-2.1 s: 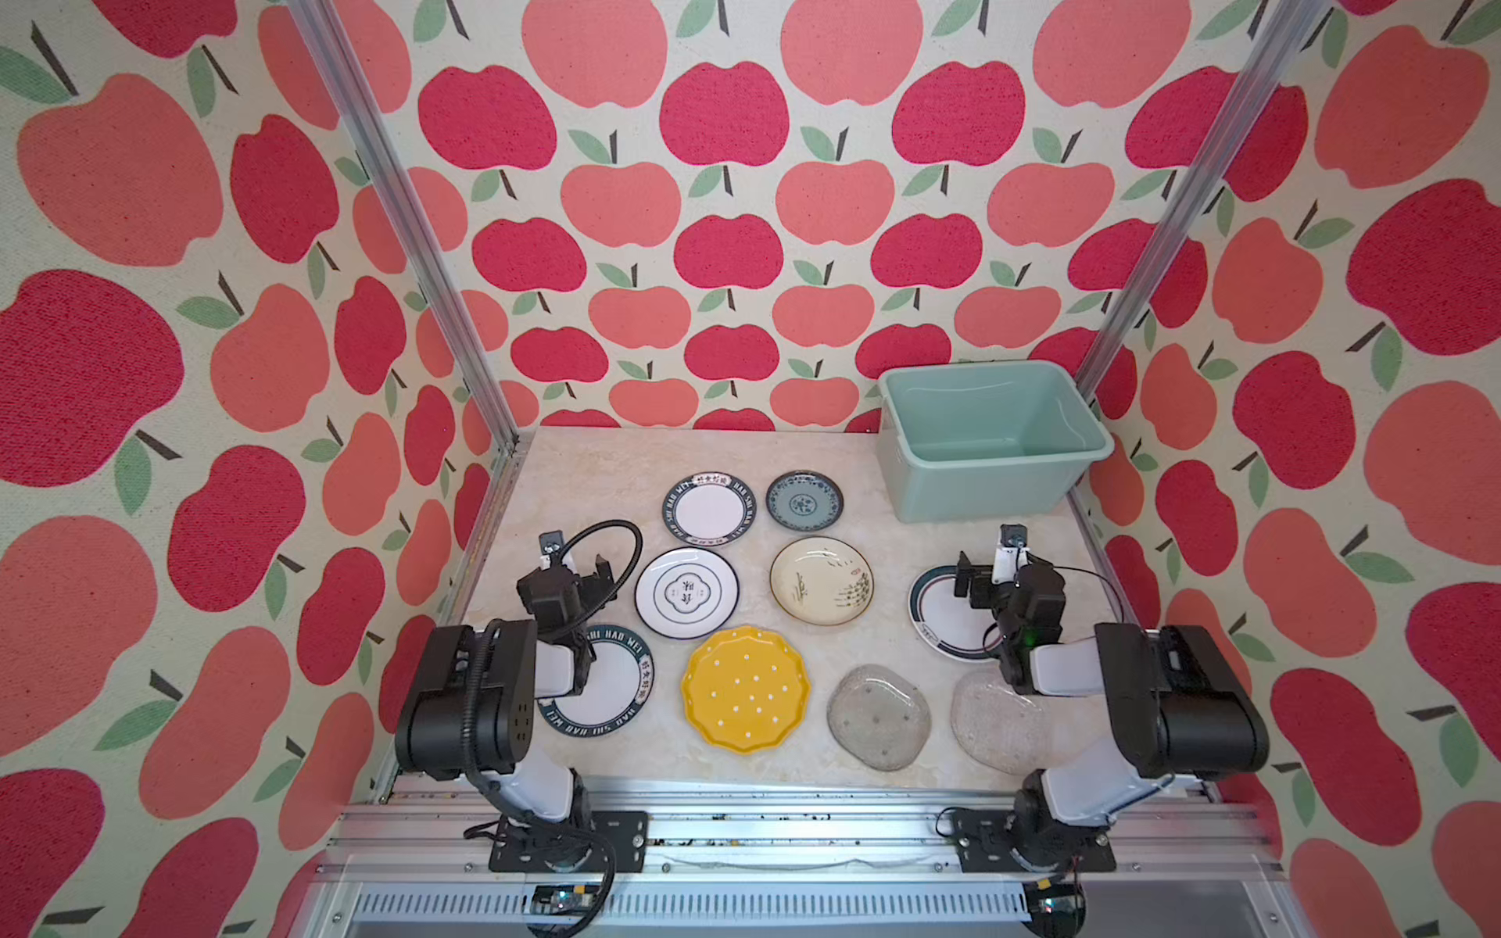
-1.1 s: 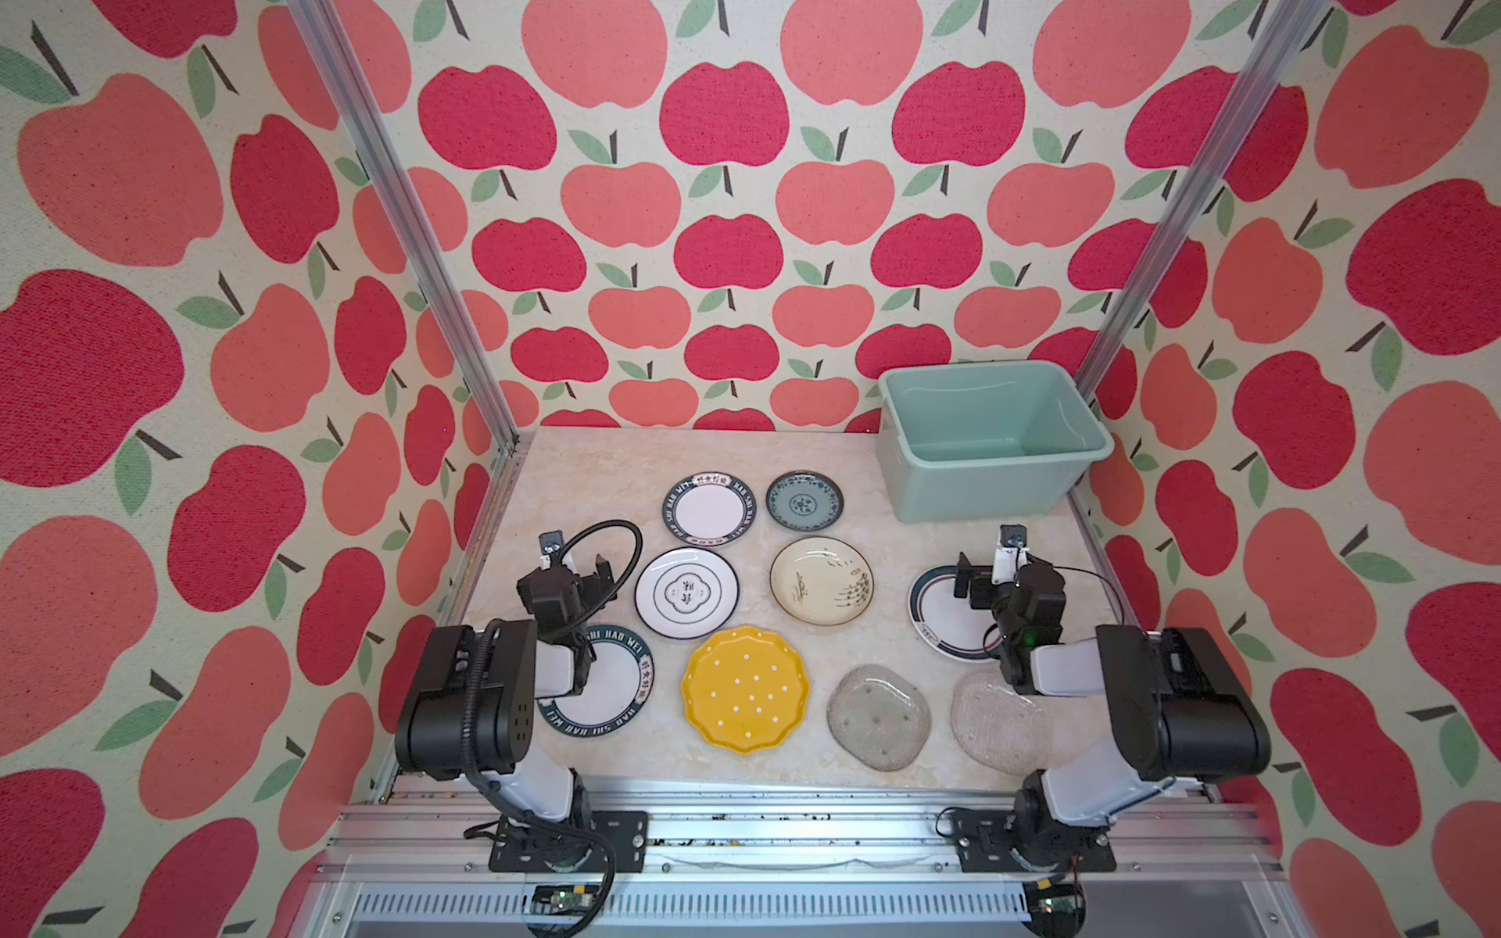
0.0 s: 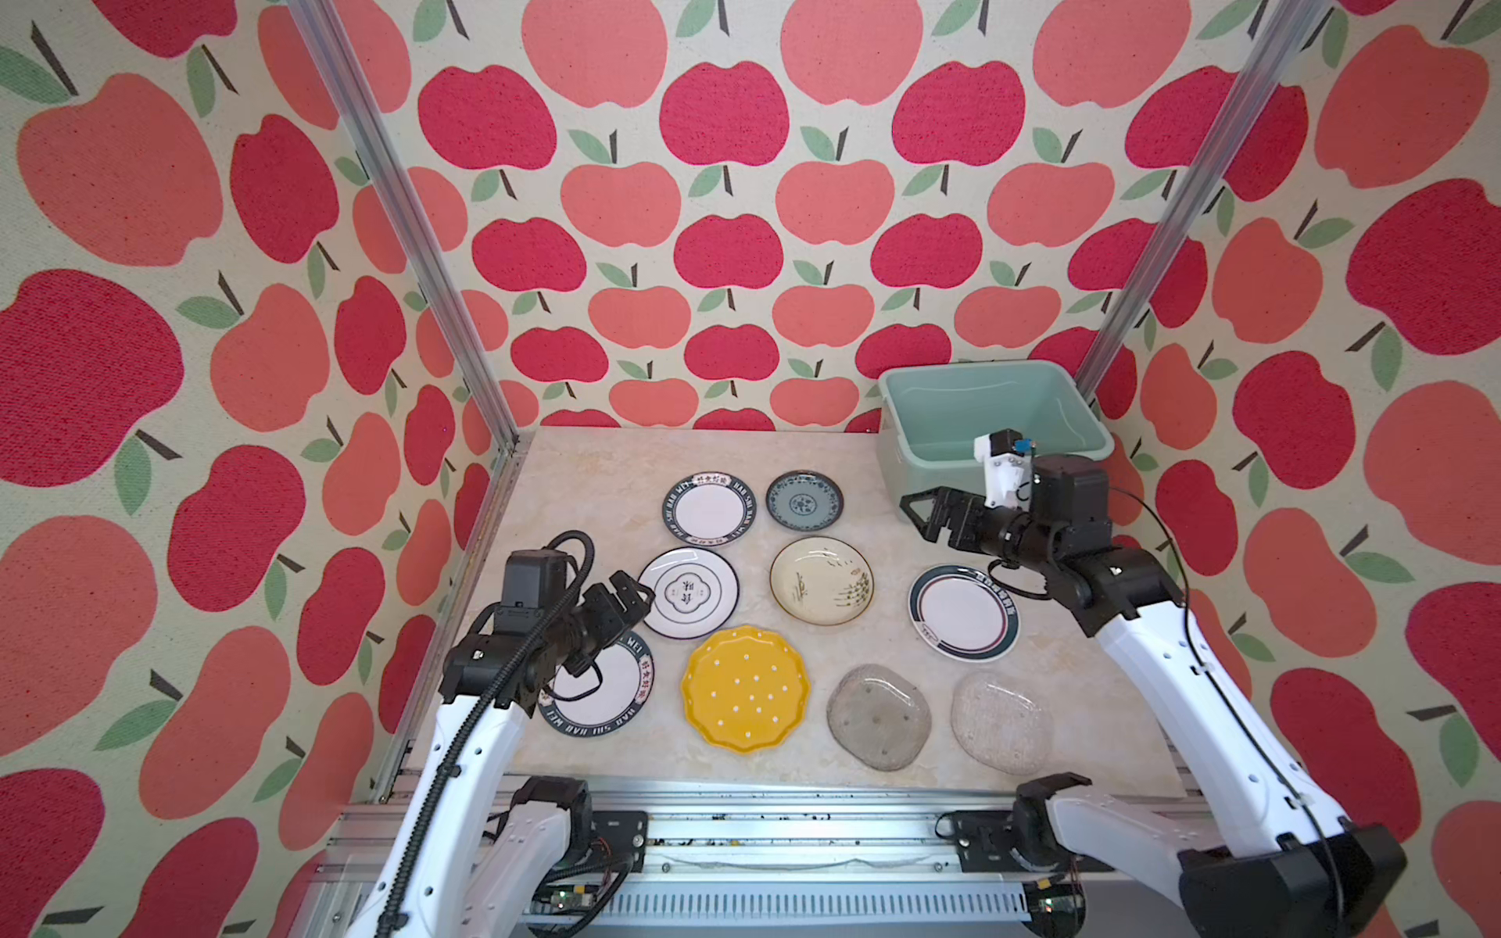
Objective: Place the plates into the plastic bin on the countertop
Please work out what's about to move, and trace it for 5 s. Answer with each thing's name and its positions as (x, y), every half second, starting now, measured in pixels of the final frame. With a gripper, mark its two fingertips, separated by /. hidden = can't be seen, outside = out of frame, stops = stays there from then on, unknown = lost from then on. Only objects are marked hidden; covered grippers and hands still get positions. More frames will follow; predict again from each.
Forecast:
robot's left gripper: (605, 633)/(649, 592) (658, 722)/(713, 683) (675, 761)/(726, 714) (676, 760)/(719, 706) (686, 745)/(724, 690) (686, 736)/(722, 681) (687, 728)/(723, 676) (693, 724)/(731, 674) (692, 724)/(732, 675) (692, 724)/(731, 676) (679, 722)/(720, 674)
robot's right gripper: (906, 500)/(949, 511) (810, 617)/(859, 625) (799, 648)/(850, 657) (782, 660)/(830, 672) (778, 668)/(824, 683) (768, 658)/(813, 674) (760, 659)/(803, 676) (762, 652)/(798, 667) (758, 640)/(789, 651) (757, 646)/(789, 659) (752, 662)/(791, 675)

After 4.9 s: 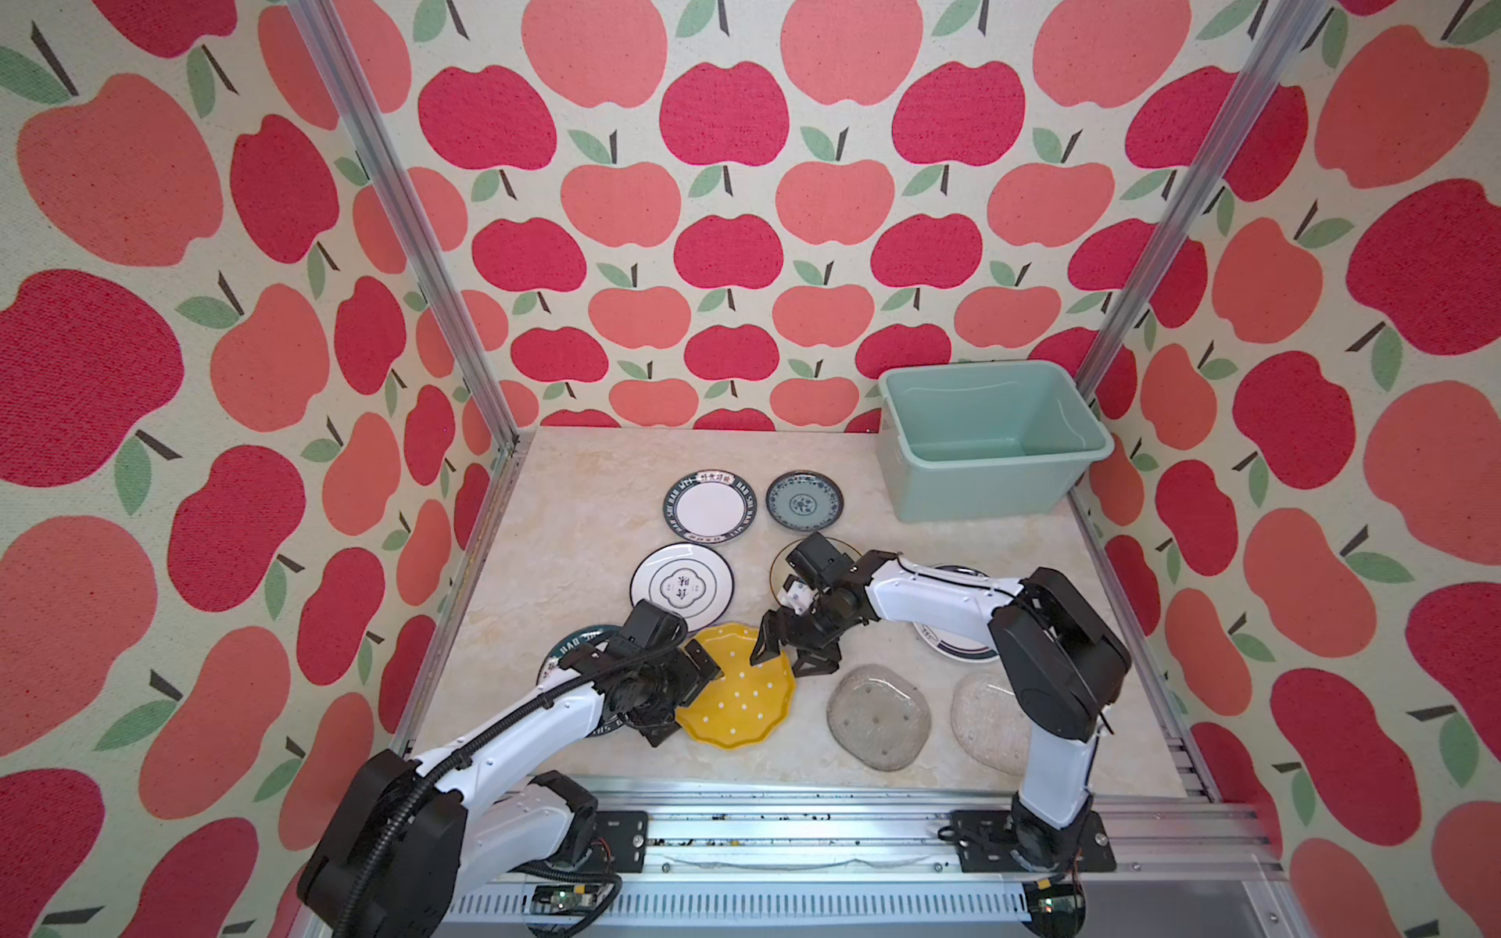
yellow dotted plate: (734, 682) (732, 682) (729, 682) (725, 673) (725, 667) (738, 655) (750, 649) (801, 589) (911, 423) (957, 409) (950, 420)
robot's left gripper: (681, 723)/(721, 675) (675, 717)/(716, 671) (675, 713)/(719, 670) (675, 710)/(719, 667) (675, 712)/(718, 670) (694, 693)/(731, 655) (696, 692)/(733, 655) (666, 643)/(705, 604) (674, 547)/(723, 511) (731, 519)/(778, 487) (752, 520)/(799, 491)
robot's right gripper: (753, 662)/(791, 675) (746, 659)/(786, 673) (751, 656)/(784, 671) (749, 642)/(778, 658) (746, 640)/(772, 659) (746, 660)/(769, 677) (766, 657)/(776, 663) (801, 619)/(812, 622) (939, 415)/(946, 422) (986, 417)/(993, 426) (963, 431)/(972, 437)

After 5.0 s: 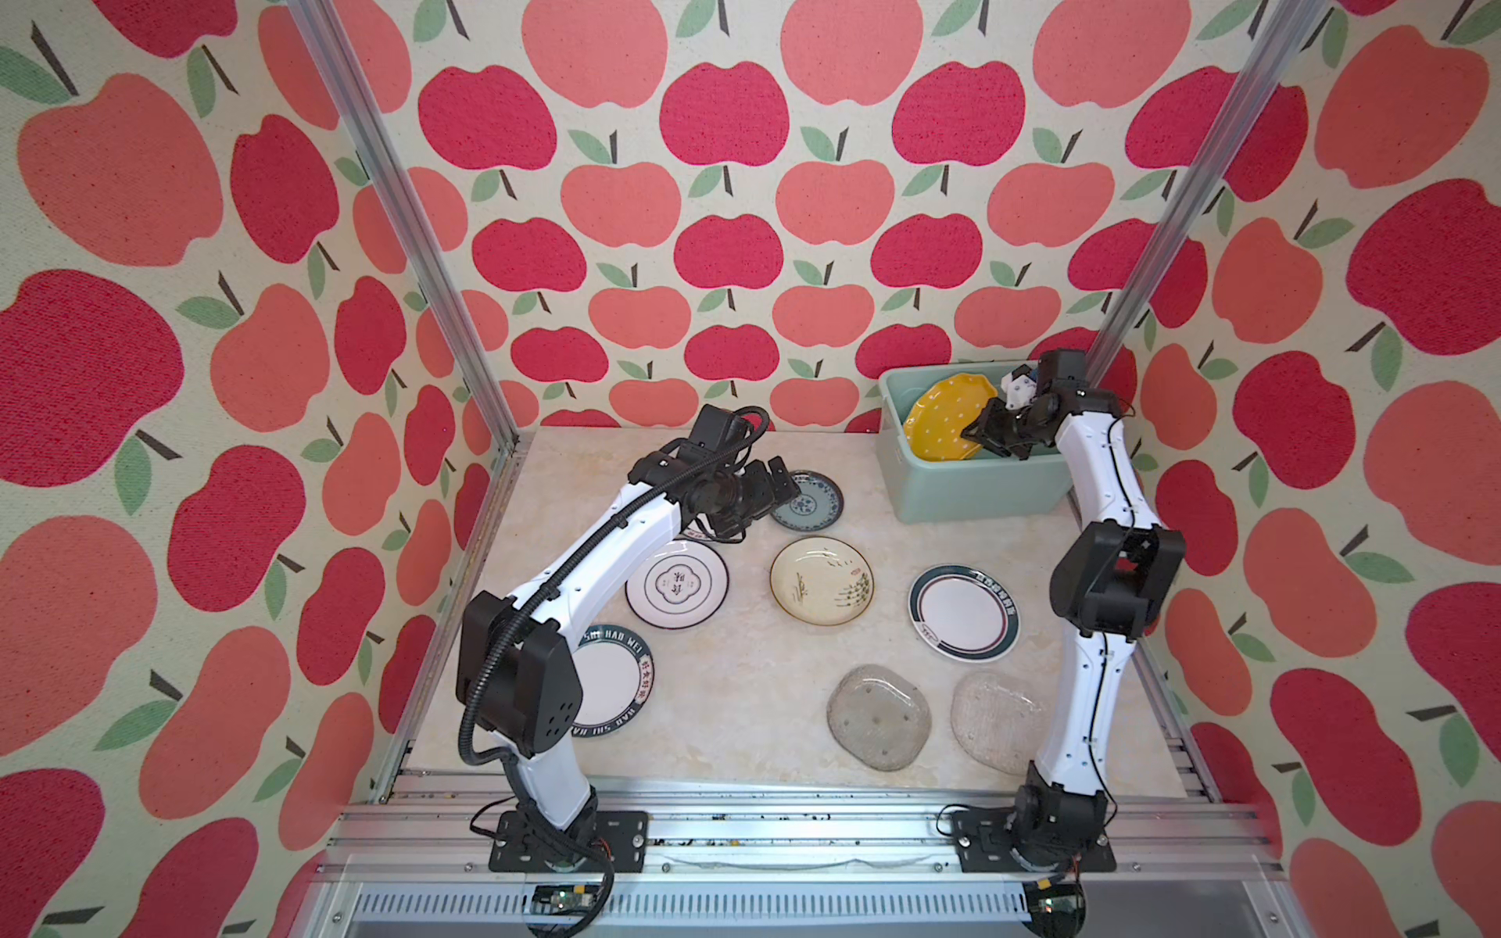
yellow dotted plate: (950, 420) (928, 438) (921, 470) (912, 478) (912, 478) (915, 479) (917, 481) (913, 487) (905, 498) stops
mint green plastic bin: (990, 439) (974, 450) (963, 468) (957, 474) stops
robot's left gripper: (752, 520)/(799, 491) (754, 523)/(801, 494) (746, 529)/(792, 499) (744, 526)/(790, 496) (740, 524)/(785, 494) (738, 528)/(784, 497) (738, 533)/(784, 502) (741, 543)/(785, 511) (738, 541)/(782, 509) (730, 531)/(779, 500) (722, 576)/(775, 552)
robot's right gripper: (963, 431)/(971, 437) (935, 455)/(944, 457) (930, 492)/(939, 493) (919, 497)/(930, 498) (917, 495)/(932, 495) (925, 491)/(946, 489) (926, 491)/(949, 490) (929, 494)/(955, 492) (927, 514)/(955, 512) (945, 430)/(982, 429) (954, 491)/(986, 498)

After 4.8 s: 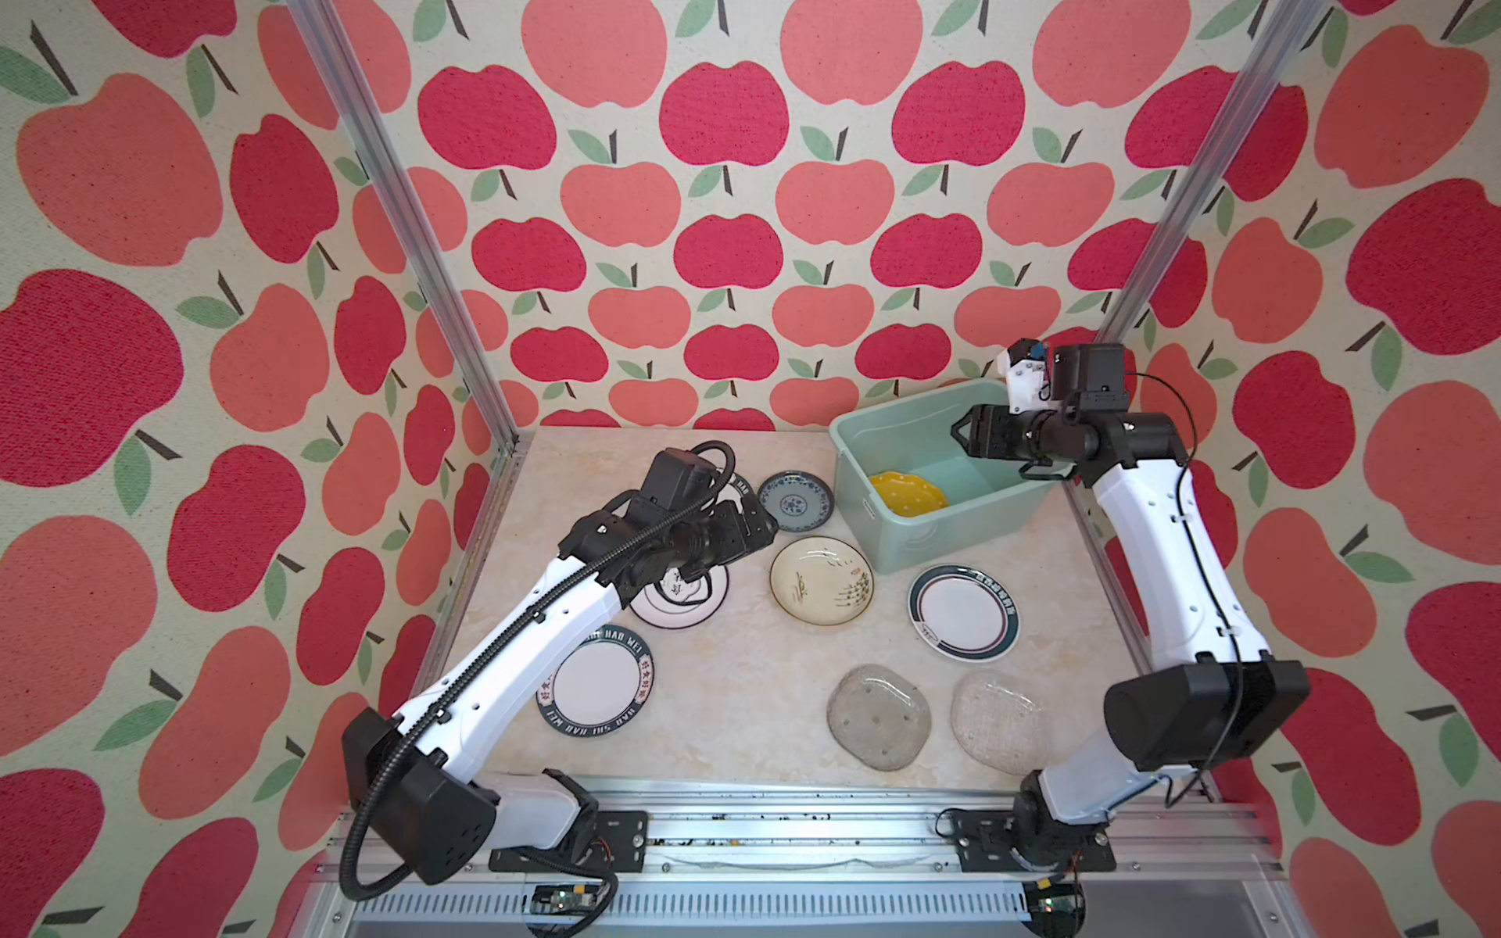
white plate with green and red rim: (964, 612) (964, 612) (964, 612) (964, 612) (958, 608) (954, 602) (951, 598) (966, 594) (995, 528) (988, 467) (938, 456)
robot's left gripper: (724, 551)/(776, 525) (773, 604)/(828, 584) (817, 603)/(867, 580) (813, 598)/(863, 573) (815, 598)/(864, 573) (814, 598)/(863, 573) (805, 596)/(855, 570) (792, 586)/(841, 559) (746, 561)/(794, 529) (724, 523)/(773, 492) (745, 511)/(794, 479)
robot's right gripper: (953, 430)/(989, 432) (986, 557)/(1018, 572) (1022, 615)/(1046, 645) (1008, 628)/(1025, 661) (987, 620)/(998, 646) (983, 611)/(988, 630) (978, 597)/(982, 612) (992, 605)/(994, 608) (1026, 569)/(1029, 572) (1016, 448)/(1020, 450) (968, 447)/(971, 449)

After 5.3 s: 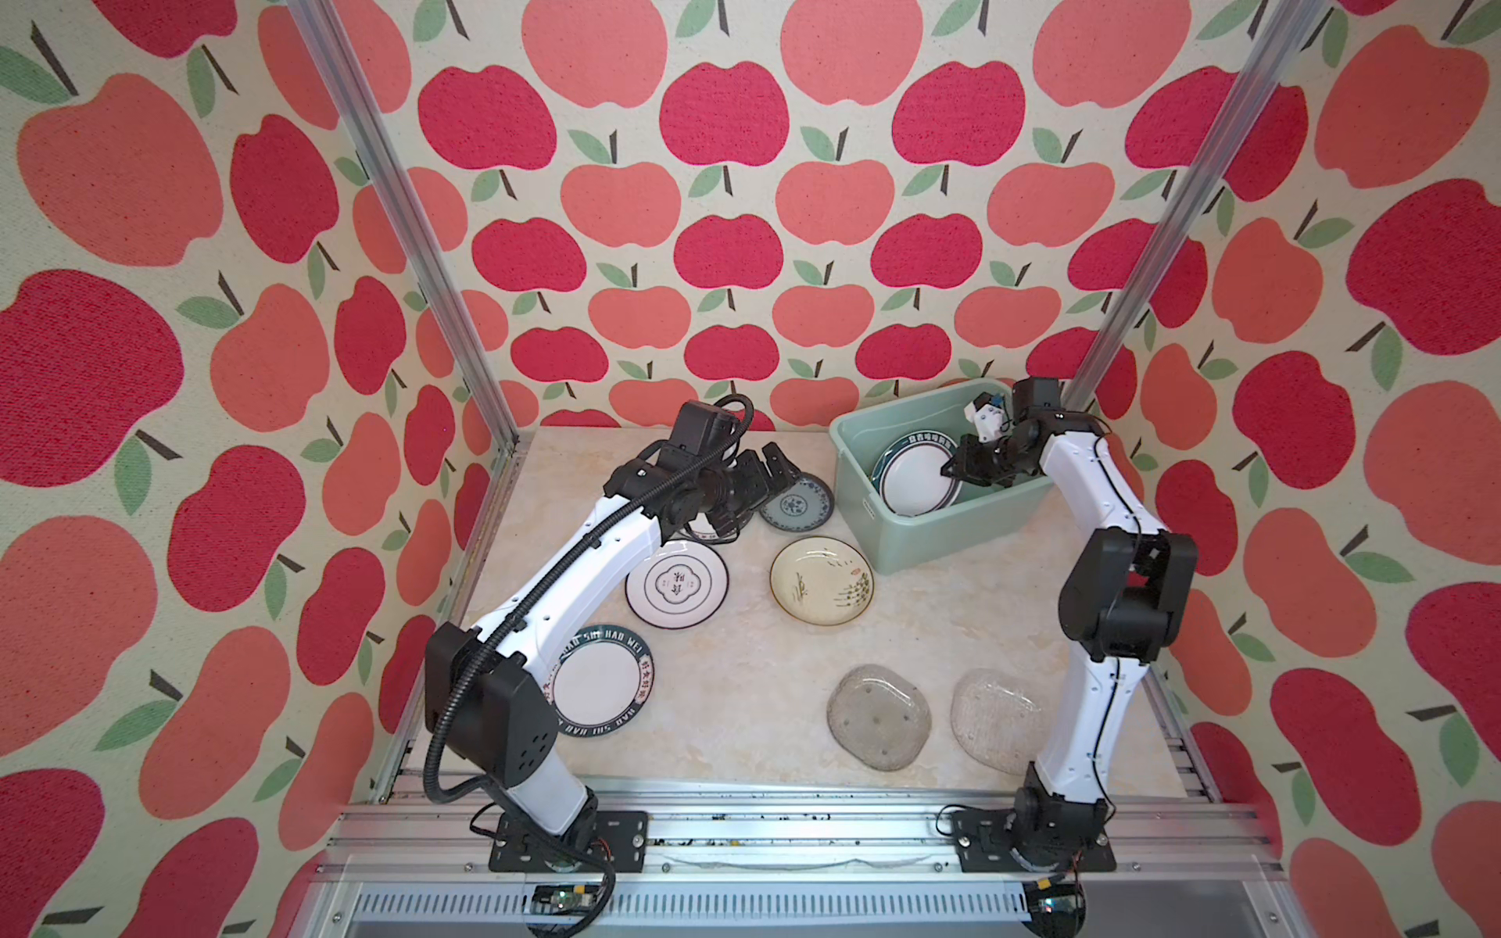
white plate with green and red rim: (919, 476) (913, 485) (907, 493) stops
robot's left gripper: (753, 509)/(800, 475) (756, 511)/(802, 476) (761, 507)/(806, 472) (766, 506)/(811, 471) (760, 509)/(806, 475) (680, 524)/(734, 486) (533, 654)/(593, 598) (504, 679)/(546, 614) (514, 689)/(538, 623) (523, 691)/(545, 627) (530, 686)/(552, 624)
robot's right gripper: (943, 470)/(946, 471) (928, 487)/(931, 488) (930, 493)/(938, 495) (935, 502)/(947, 504) (933, 499)/(957, 501) (961, 418)/(994, 424) (852, 486)/(873, 499) (695, 617)/(720, 633) (648, 667)/(673, 685) (637, 677)/(654, 691) (638, 684)/(643, 689)

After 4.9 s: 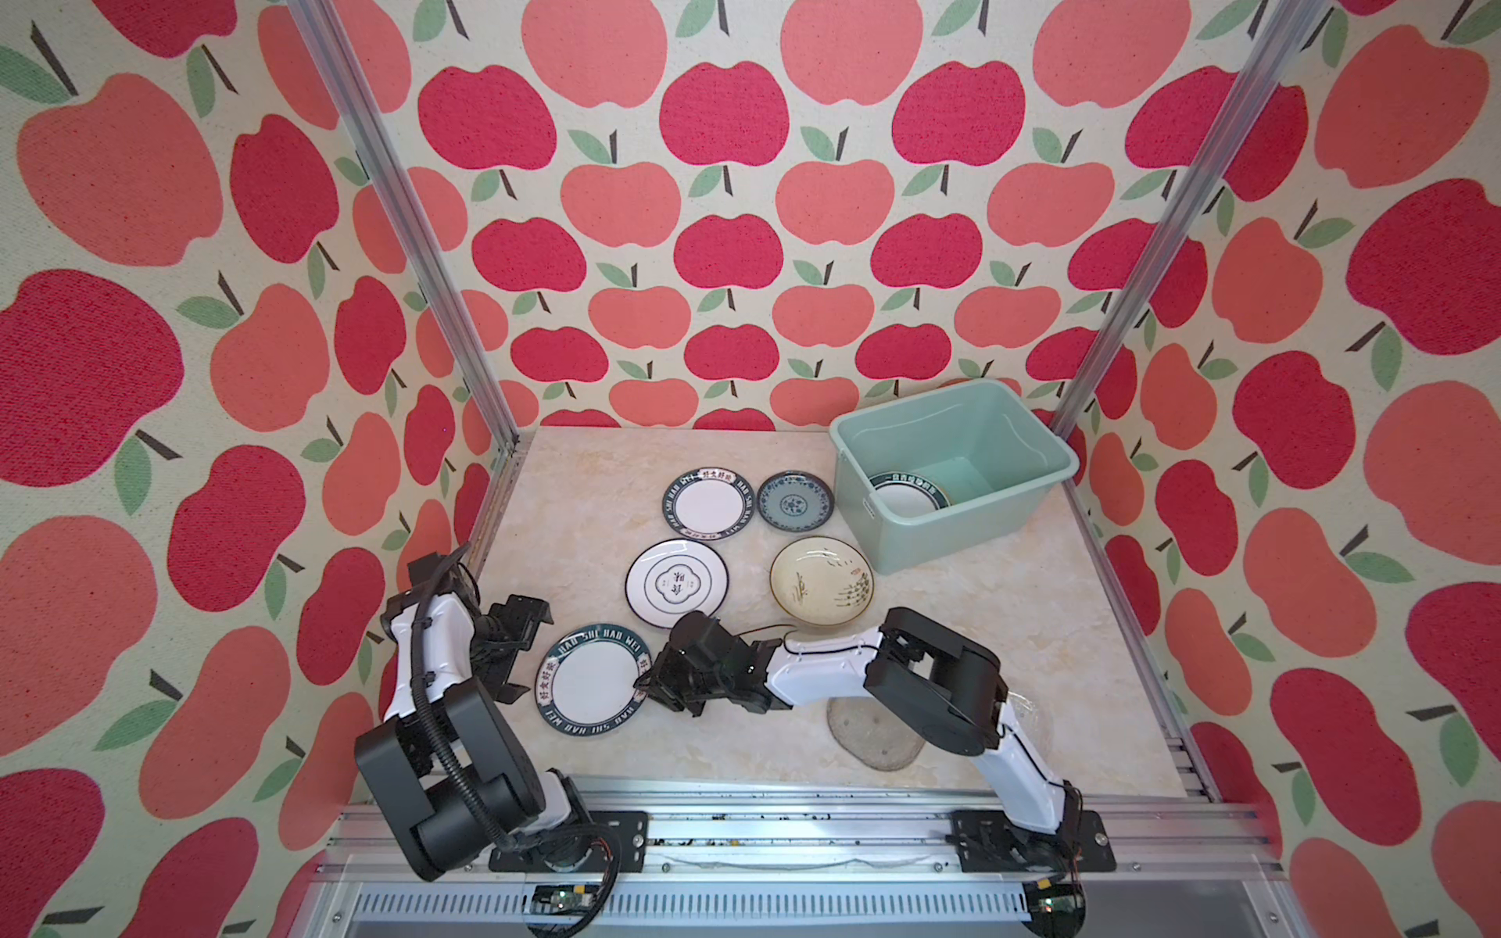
large plate with green lettered rim: (596, 680) (591, 673) (622, 630) (805, 457) (922, 424) (928, 454) (921, 473) (916, 488) (910, 497) stops
robot's left gripper: (528, 687)/(550, 624) (518, 660)/(540, 595) (507, 557)/(539, 490) (669, 500)/(726, 475) (796, 497)/(863, 507) (824, 464)/(889, 471) (831, 464)/(895, 471) (825, 473)/(889, 479) (817, 480)/(881, 484) (771, 479)/(837, 479) (575, 552)/(635, 514)
robot's right gripper: (636, 683)/(643, 690) (634, 681)/(636, 683) (664, 643)/(667, 644) (848, 461)/(850, 462) (988, 432)/(991, 433) (971, 452)/(973, 453) (946, 478)/(948, 478) (952, 485)/(958, 485) (954, 493)/(965, 493) (964, 465)/(993, 466) (926, 419)/(954, 427)

